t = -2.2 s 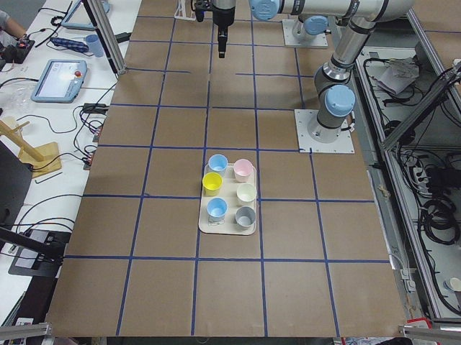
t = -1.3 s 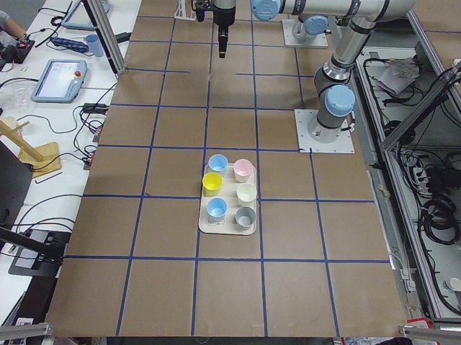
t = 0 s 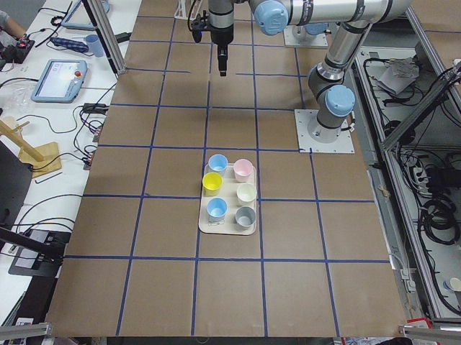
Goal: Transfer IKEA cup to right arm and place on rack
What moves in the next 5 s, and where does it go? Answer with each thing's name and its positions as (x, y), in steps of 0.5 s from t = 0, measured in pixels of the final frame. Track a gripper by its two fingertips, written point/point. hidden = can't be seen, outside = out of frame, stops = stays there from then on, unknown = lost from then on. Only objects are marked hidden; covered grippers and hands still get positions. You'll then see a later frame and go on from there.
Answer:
yellow cup: (212, 184) (212, 184) (212, 184) (212, 184) (212, 184) (213, 184) (213, 184) (212, 150) (211, 110) (211, 70) (210, 37)
robot's left gripper: (223, 78)/(224, 62) (215, 116)/(223, 99) (202, 154)/(218, 139) (198, 180)/(216, 167) (199, 193)/(216, 180) (201, 195)/(216, 184) (207, 191)/(209, 189) (205, 178)/(205, 177) (202, 125)/(203, 124) (208, 67)/(209, 66) (209, 27)/(209, 27)

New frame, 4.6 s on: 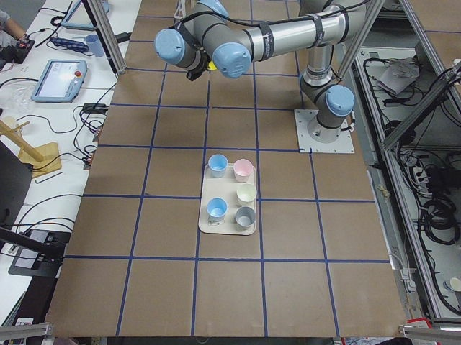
yellow cup: (210, 61) (209, 30) (209, 9) hidden hidden hidden hidden hidden hidden hidden hidden
robot's left gripper: (209, 55)/(209, 55) (208, 22)/(209, 21) (210, 8)/(210, 7) outside outside outside outside outside outside outside (227, 0)/outside

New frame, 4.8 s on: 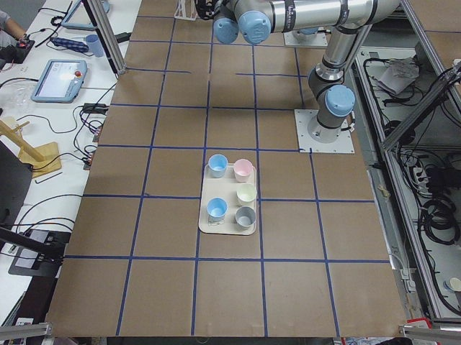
robot's left gripper: outside (230, 12)/outside (227, 30)/(235, 8) (224, 38)/(231, 20) (218, 45)/(221, 30) (214, 51)/(216, 36) (215, 56)/(214, 43) (217, 56)/(216, 41) stops
robot's right gripper: outside outside outside outside/(221, 0) outside outside outside outside outside outside outside

